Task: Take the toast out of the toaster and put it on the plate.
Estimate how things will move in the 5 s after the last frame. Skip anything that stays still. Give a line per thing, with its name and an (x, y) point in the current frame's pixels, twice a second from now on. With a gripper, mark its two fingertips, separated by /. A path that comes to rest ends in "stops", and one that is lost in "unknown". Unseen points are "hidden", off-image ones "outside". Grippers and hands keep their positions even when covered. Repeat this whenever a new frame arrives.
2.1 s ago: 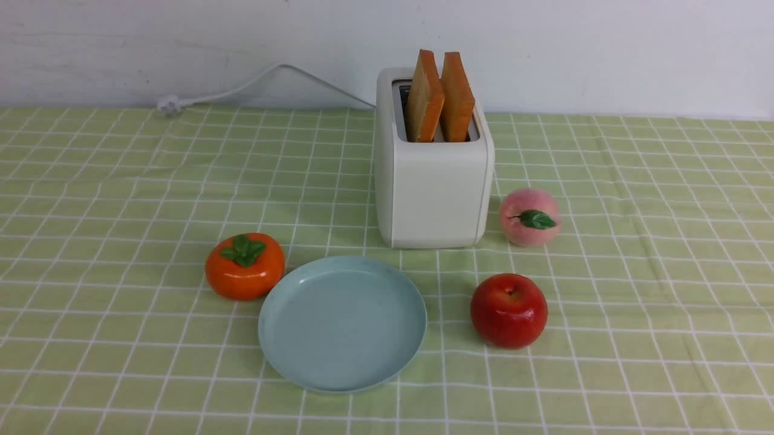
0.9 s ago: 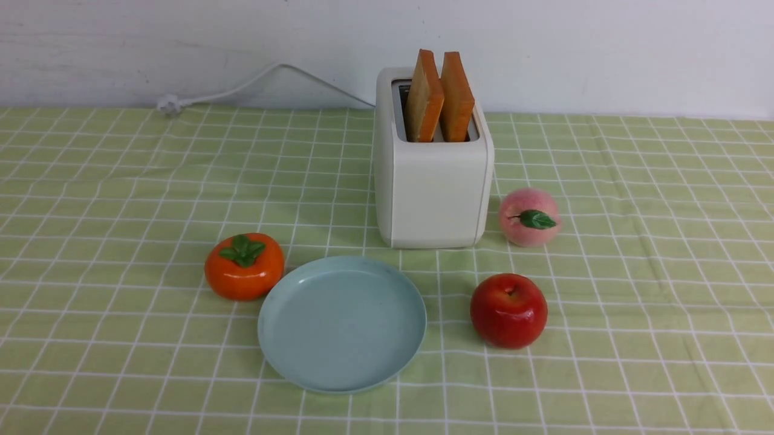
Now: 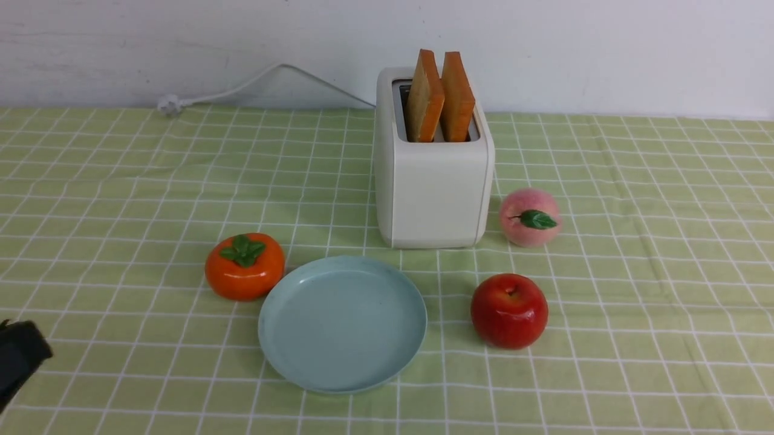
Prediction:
slice of toast: (424, 109) (424, 109) (424, 109) (424, 109) (424, 109) (420, 109) (420, 109) (419, 94) (419, 58) (410, 17) (392, 79)
robot's left gripper: (36, 337)/(36, 337) (249, 230)/(249, 230) (417, 128)/(439, 132) (421, 99)/(458, 108) (424, 93)/(457, 103) (413, 90)/(435, 95) (416, 93)/(427, 95) (415, 92)/(426, 94) (410, 35)/(421, 34) outside outside

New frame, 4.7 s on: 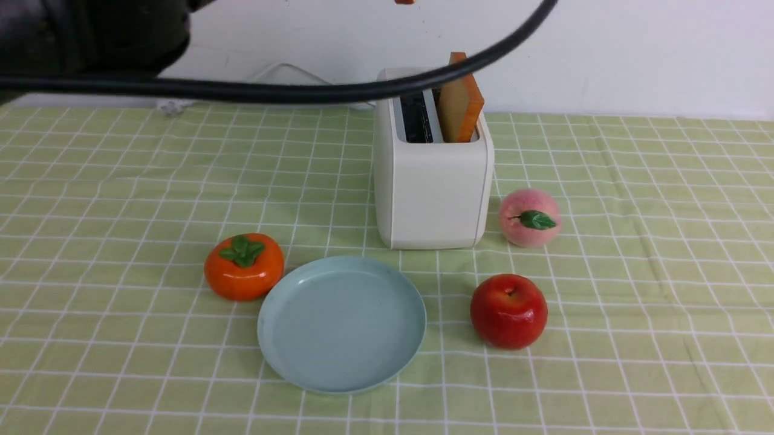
slice of toast: (405, 0) (383, 131) (361, 262) (353, 316) (355, 318) (341, 324) (327, 330) stops
robot's left gripper: outside (271, 78)/(286, 80) (311, 269)/(323, 272) (350, 268)/(361, 270) (329, 275)/(340, 277) (276, 263)/(329, 270) (226, 159)/(288, 160) (110, 217)/(110, 217) (28, 351)/(28, 351) (10, 338)/(10, 338) (9, 337)/(9, 337)
robot's right gripper: outside outside outside outside outside outside outside (735, 286)/(737, 285) (547, 174)/(549, 173) (488, 113)/(514, 109) (455, 112)/(507, 104)

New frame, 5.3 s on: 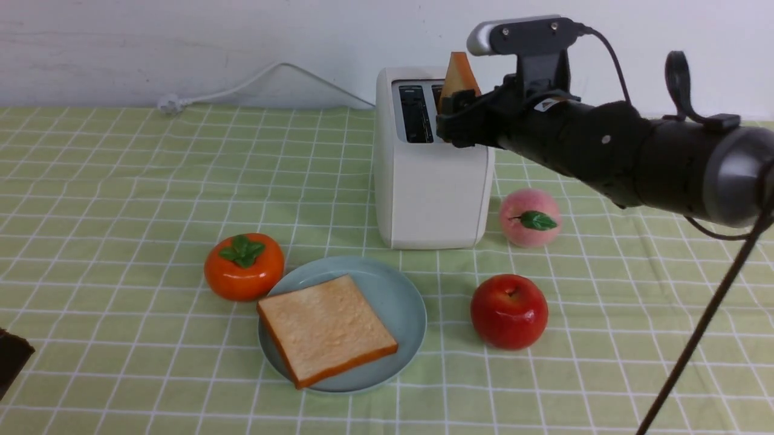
slice of toast: (460, 109) (457, 107) (451, 81) (445, 38) (385, 138) (350, 209) (325, 263) (314, 301) (324, 314) stops
robot's left gripper: (10, 338)/(10, 338) (10, 338)/(11, 338) (11, 338)/(12, 339) (10, 338)/(12, 339) (14, 340)/(17, 342) (98, 417)/(101, 419) (106, 426)/(110, 428) (107, 427)/(112, 429) (108, 427)/(112, 429) outside outside
robot's right gripper: (445, 106)/(491, 100) (459, 103)/(479, 100) (461, 100)/(473, 98) (475, 4)/(489, 3) (411, 80)/(423, 77) (356, 215)/(367, 214) (330, 249)/(339, 252) (357, 248)/(389, 248) (513, 225)/(518, 223) (659, 347)/(661, 346) outside

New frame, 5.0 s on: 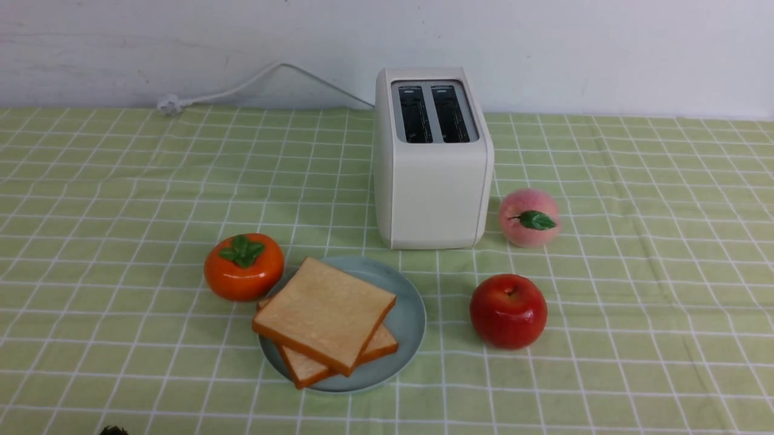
robot's left gripper: outside outside outside outside outside outside outside outside outside outside (58, 409)/(58, 409)

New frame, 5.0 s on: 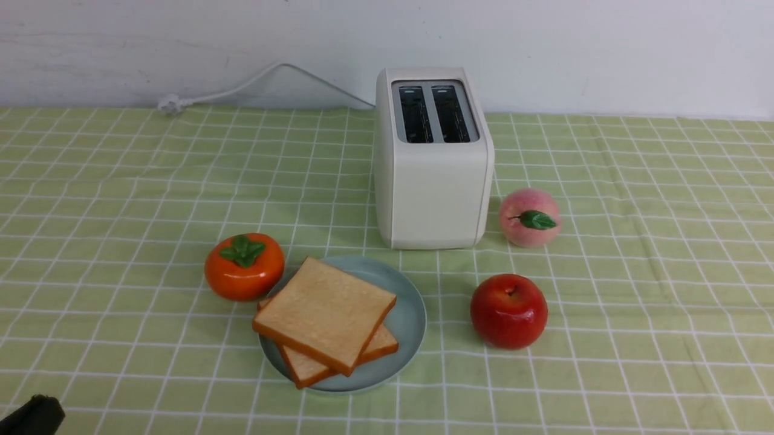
robot's left gripper: (58, 409)/(58, 409) outside outside stops

